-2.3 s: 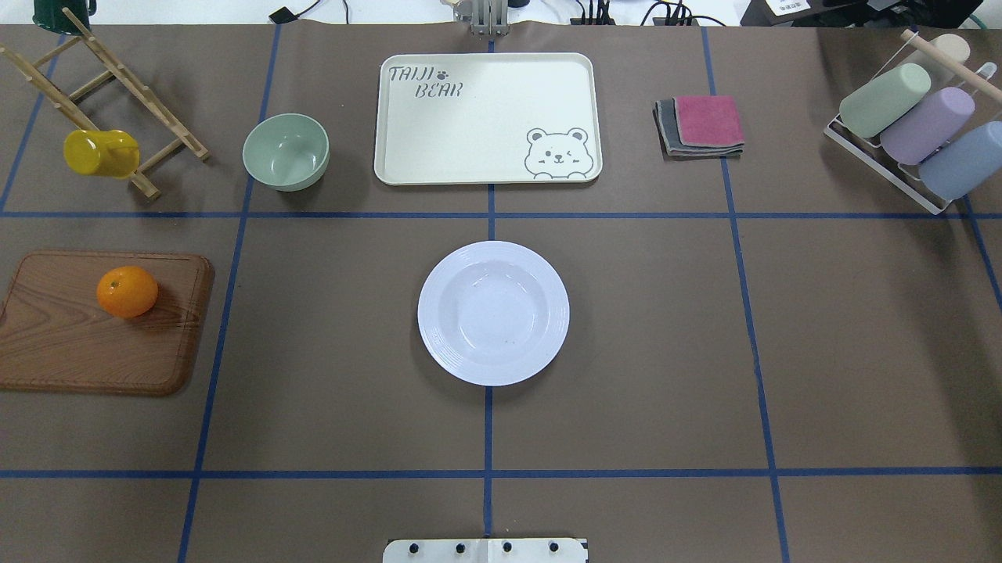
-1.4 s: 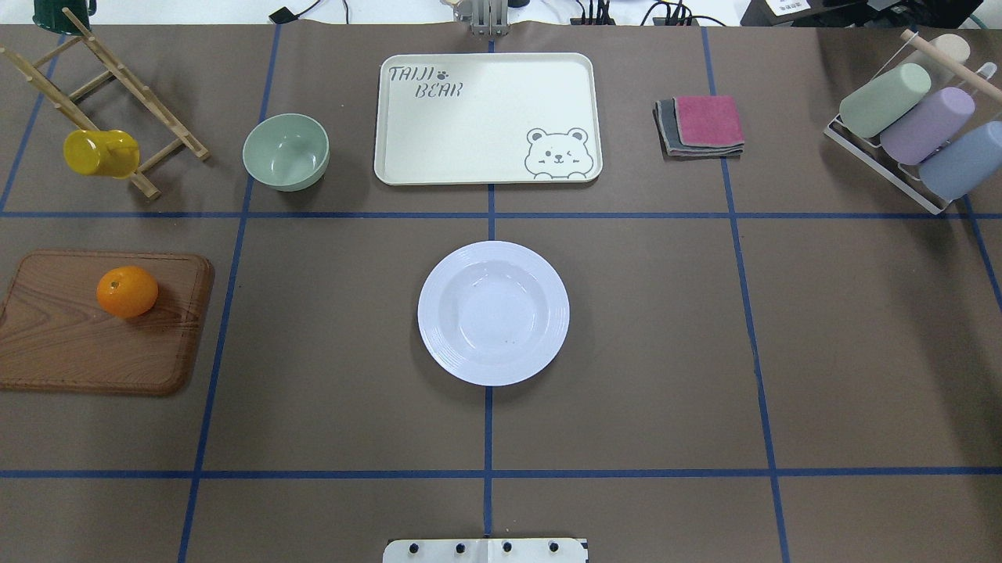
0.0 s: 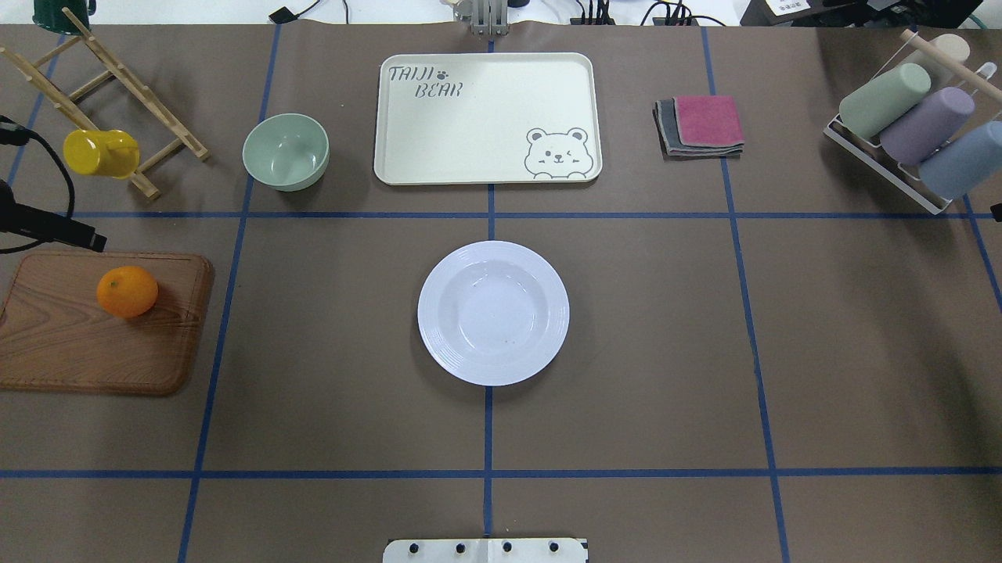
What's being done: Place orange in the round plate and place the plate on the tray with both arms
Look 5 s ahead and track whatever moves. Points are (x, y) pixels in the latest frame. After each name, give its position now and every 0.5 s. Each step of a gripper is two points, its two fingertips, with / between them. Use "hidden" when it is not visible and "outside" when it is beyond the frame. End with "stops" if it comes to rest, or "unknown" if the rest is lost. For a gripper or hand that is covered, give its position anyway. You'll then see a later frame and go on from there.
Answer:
orange: (127, 291) (127, 291) (128, 291) (137, 288) (166, 277) (311, 241) (461, 258) (496, 300) (507, 308) stops
robot's left gripper: (50, 232)/(104, 246) (90, 268)/(144, 284) (99, 280)/(151, 296) (112, 285)/(158, 301) (149, 267)/(192, 281) (293, 235)/(344, 242) (438, 259)/(489, 261) (478, 304)/(526, 307) (477, 297)/(536, 302) (372, 225)/(434, 238) (124, 131)/(185, 160)
robot's right gripper: outside outside outside outside outside outside (1000, 209)/outside (1000, 209)/outside (998, 208)/outside (979, 187)/outside (873, 165)/(919, 195)

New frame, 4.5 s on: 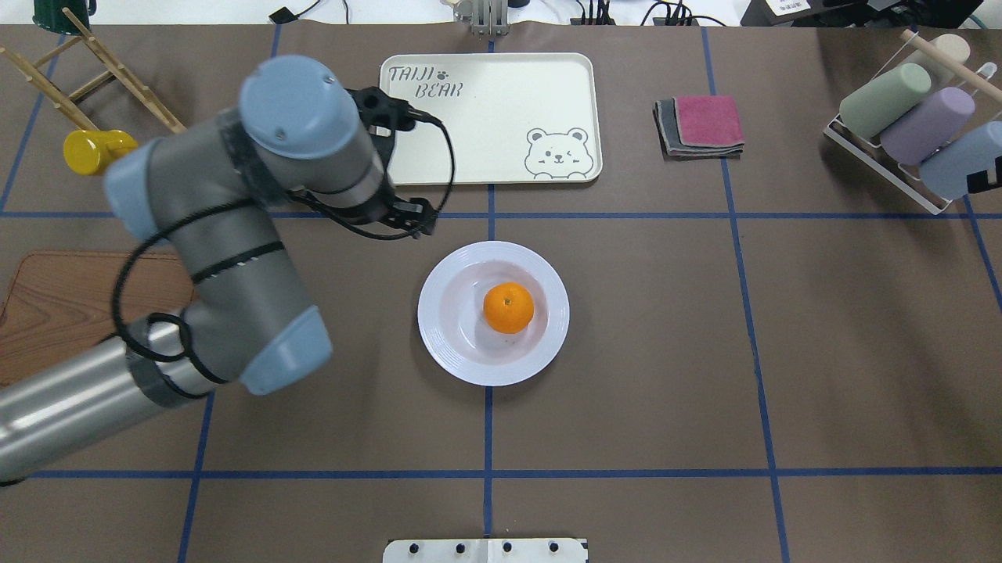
robot's left gripper: (357, 219)/(419, 233) (104, 125)/(165, 155) outside outside outside stops
robot's right gripper: (975, 186)/outside (863, 164)/(908, 195) (717, 197)/(755, 240) (600, 290)/(634, 330) (544, 309)/(569, 353) (541, 303)/(561, 350) (544, 296)/(565, 340) (542, 291)/(562, 336) (542, 302)/(562, 344) (539, 316)/(550, 339) (533, 324)/(537, 334)

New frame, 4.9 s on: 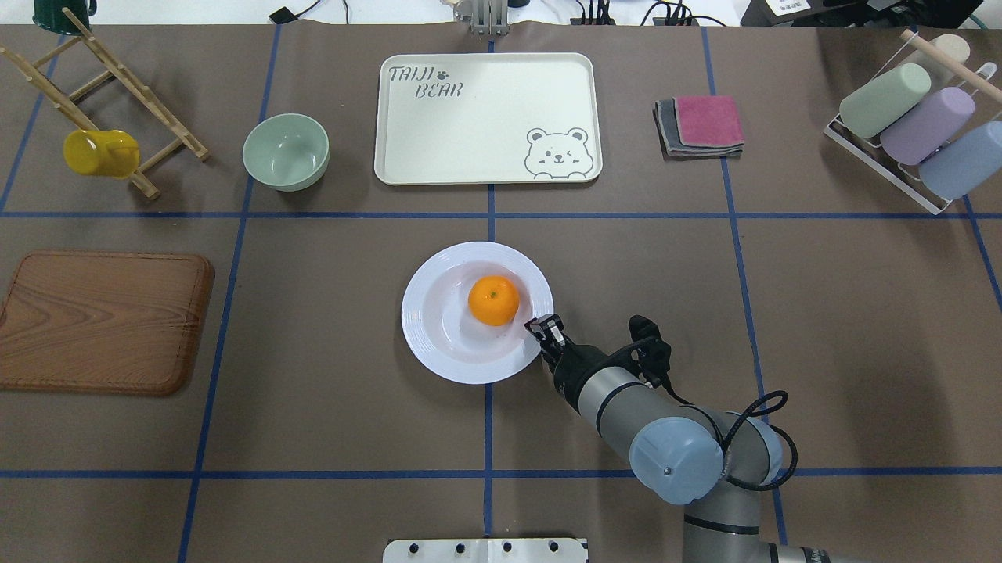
orange: (493, 300) (483, 270) (471, 199) (467, 118) (481, 91) (483, 86) (486, 96) stops
white round plate: (478, 311) (475, 289) (467, 217) (462, 133) (474, 102) (479, 99) (480, 109) stops
robot's right gripper: (533, 324)/(538, 335) (530, 310)/(531, 315) (526, 245)/(526, 247) (514, 150)/(514, 152) (515, 109)/(515, 112) (513, 107)/(519, 128) (518, 113)/(556, 155) (624, 95)/(686, 117) (845, 111)/(913, 104) outside outside

